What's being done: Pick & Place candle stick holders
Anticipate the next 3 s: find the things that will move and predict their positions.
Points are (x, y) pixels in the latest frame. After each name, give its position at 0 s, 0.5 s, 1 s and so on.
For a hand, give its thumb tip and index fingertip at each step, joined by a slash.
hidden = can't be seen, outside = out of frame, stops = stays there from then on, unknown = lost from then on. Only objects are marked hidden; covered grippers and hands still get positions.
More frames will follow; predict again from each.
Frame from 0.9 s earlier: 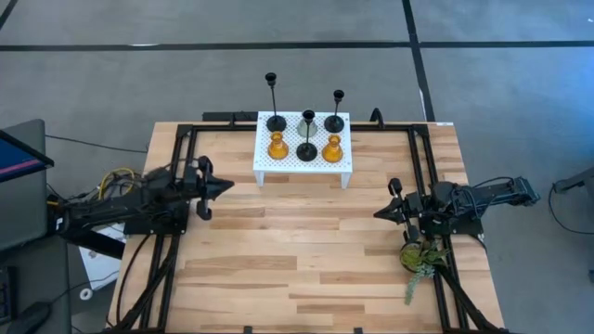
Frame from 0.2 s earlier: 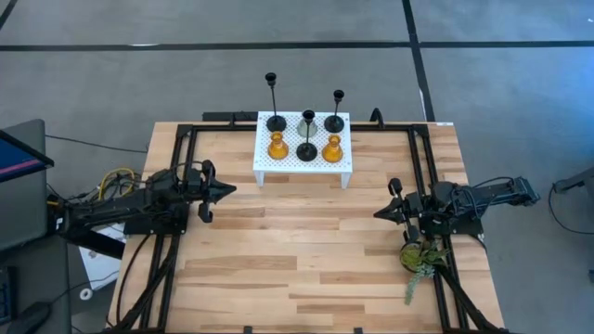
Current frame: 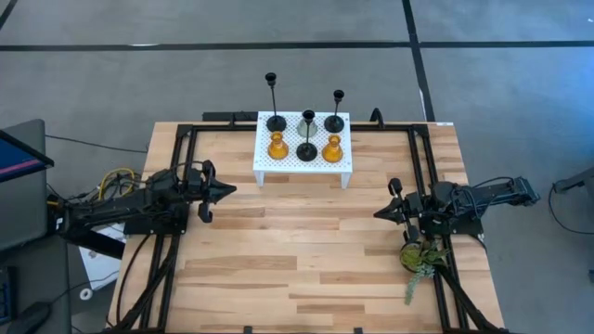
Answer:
human hand: outside outside (0, 332)/(6, 326) (3, 332)/(20, 317) (7, 330)/(27, 314) stops

